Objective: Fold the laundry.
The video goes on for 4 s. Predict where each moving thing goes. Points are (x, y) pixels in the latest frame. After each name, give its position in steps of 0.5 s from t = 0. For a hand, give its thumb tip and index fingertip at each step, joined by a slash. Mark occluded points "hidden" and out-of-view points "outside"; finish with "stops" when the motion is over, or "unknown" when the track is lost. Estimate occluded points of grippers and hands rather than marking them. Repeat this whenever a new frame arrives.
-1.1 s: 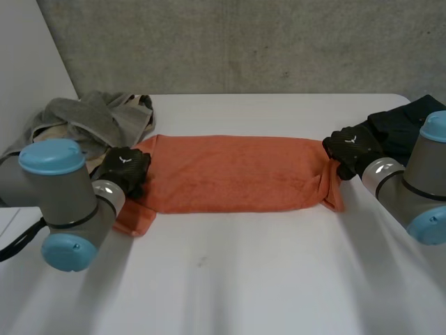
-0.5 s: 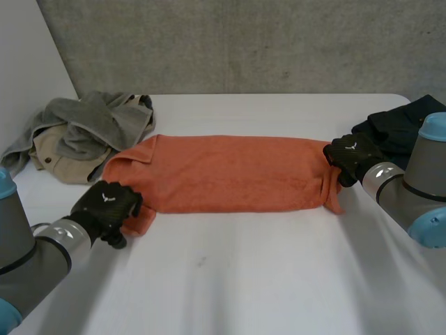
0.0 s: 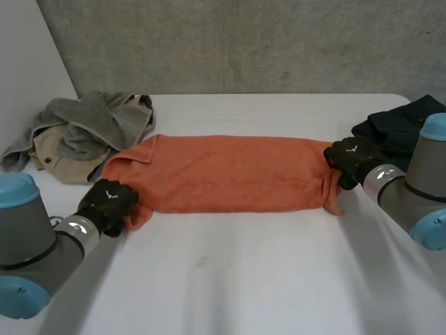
orange towel: (224, 176) (236, 170) (237, 164) (239, 162) (241, 161) (244, 138) (247, 94) (243, 125) (252, 222)
left black-gloved robot hand: (118, 230)/(132, 208) (100, 166)/(104, 149) (90, 114)/(88, 96) (76, 100)/(72, 81) (62, 96)/(56, 75) (52, 71)/(47, 52) (57, 41)/(54, 28) (78, 139)/(74, 125) (68, 267)/(71, 253)
right black-gloved robot hand: (343, 184)/(330, 165) (374, 170)/(371, 154) (400, 183)/(385, 155) (418, 163)/(403, 138) (435, 134)/(422, 117) (445, 117)/(434, 105) outside (416, 135)/(410, 120) (445, 234)/(437, 221)

